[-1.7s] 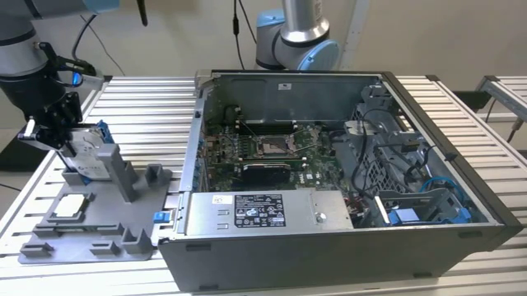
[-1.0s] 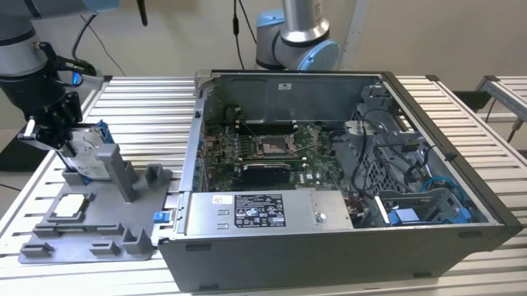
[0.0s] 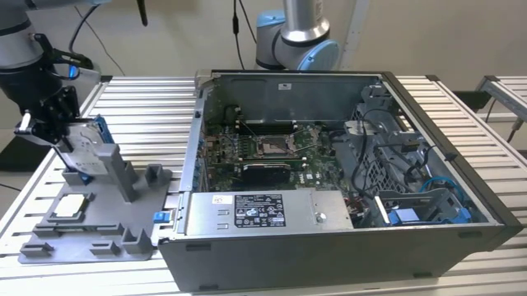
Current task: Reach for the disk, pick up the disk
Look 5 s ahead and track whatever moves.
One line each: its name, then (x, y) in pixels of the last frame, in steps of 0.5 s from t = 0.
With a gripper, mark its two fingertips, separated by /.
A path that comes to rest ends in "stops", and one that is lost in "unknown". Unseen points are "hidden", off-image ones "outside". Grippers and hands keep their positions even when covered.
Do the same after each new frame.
hard disk in blue caddy: (87, 148) (84, 143) (82, 140) (80, 137) (79, 134) (78, 131) (77, 130) (76, 128) (75, 127) (74, 123) (71, 118)
gripper: (75, 153)/(75, 153) (72, 148)/(72, 148) (70, 145)/(70, 145) (68, 141)/(68, 141) (66, 138)/(66, 138) (64, 135)/(64, 135) (64, 135)/(64, 135) (63, 133)/(63, 133) (62, 130)/(62, 130) (59, 126)/(59, 126) (57, 122)/(57, 122)

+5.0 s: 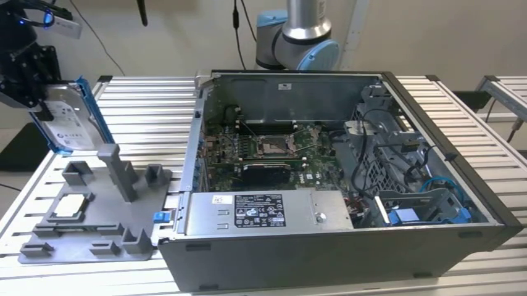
hard disk in blue caddy: (71, 118) (68, 114) (67, 110) (65, 107) (63, 103) (61, 100) (59, 97) (57, 95) (55, 92) (53, 88) (49, 82)
gripper: (57, 122)/(57, 122) (55, 118)/(55, 118) (53, 114)/(53, 114) (51, 111)/(51, 111) (49, 108)/(49, 108) (47, 105)/(47, 105) (46, 102)/(46, 102) (44, 99)/(44, 99) (42, 96)/(42, 96) (40, 92)/(40, 92) (37, 87)/(37, 87)

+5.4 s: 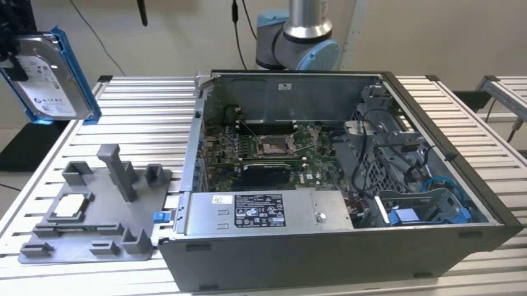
hard disk in blue caddy: (46, 78) (44, 75) (40, 67) (36, 60) (32, 54) (29, 49) (26, 45) (23, 39) (20, 34) (16, 30) (16, 30)
gripper: (34, 82)/(34, 82) (31, 76)/(31, 76) (28, 70)/(28, 70) (24, 64)/(24, 64) (21, 58)/(21, 58) (17, 52)/(17, 52) (14, 47)/(14, 47) (11, 41)/(11, 41) (7, 34)/(7, 34) (5, 29)/(5, 29) (5, 29)/(5, 29)

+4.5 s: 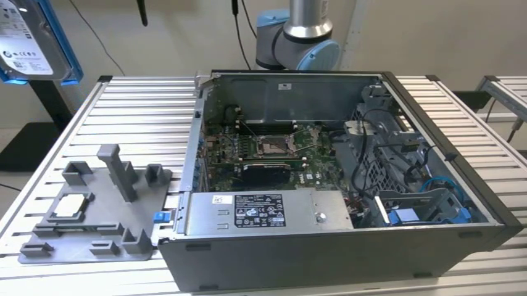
hard disk in blue caddy: (16, 30) (16, 30) (16, 30) (19, 30) (27, 30) (35, 30) (42, 30) (56, 30) (64, 30) (76, 30) (85, 30)
gripper: (5, 29)/(5, 29) (5, 29)/(5, 29) (5, 29)/(5, 29) (8, 29)/(8, 29) (17, 30)/(17, 30) (27, 30)/(27, 30) (38, 30)/(38, 30) (49, 30)/(49, 30) (60, 30)/(60, 30) (71, 30)/(71, 30) (82, 30)/(82, 30)

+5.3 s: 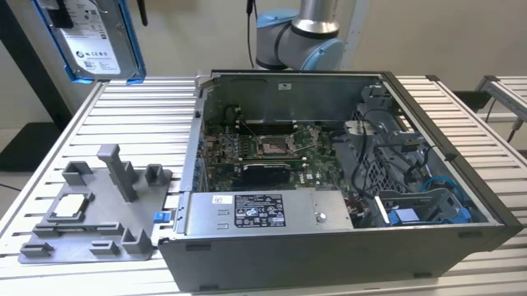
hard disk in blue caddy: (91, 30) (100, 30) (109, 30) (119, 30) (127, 30) (134, 30) (141, 30) (149, 29) (157, 29) (167, 29) (180, 29)
gripper: (88, 30)/(88, 30) (98, 30)/(98, 30) (109, 30)/(109, 30) (119, 30)/(119, 30) (128, 30)/(128, 30) (137, 30)/(137, 30) (144, 31)/(144, 31) (152, 31)/(152, 31) (161, 31)/(161, 31) (173, 31)/(173, 31) (186, 31)/(186, 31)

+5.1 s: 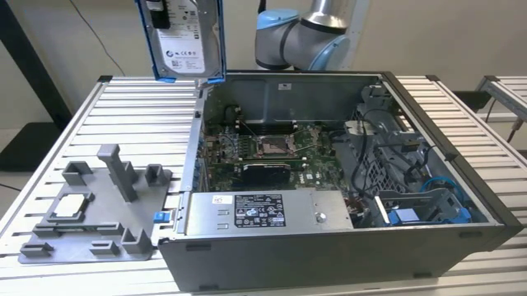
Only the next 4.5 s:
hard disk in blue caddy: (183, 29) (194, 29) (207, 29) (224, 28) (241, 28) (256, 28) (271, 28) (286, 28) (301, 28) (314, 28)
gripper: (189, 31)/(189, 31) (202, 31)/(202, 31) (216, 31)/(216, 31) (232, 31)/(232, 31) (248, 31)/(248, 31) (264, 32)/(264, 32) (279, 32)/(279, 32) (294, 32)/(294, 32) (307, 32)/(307, 32) (320, 32)/(320, 32)

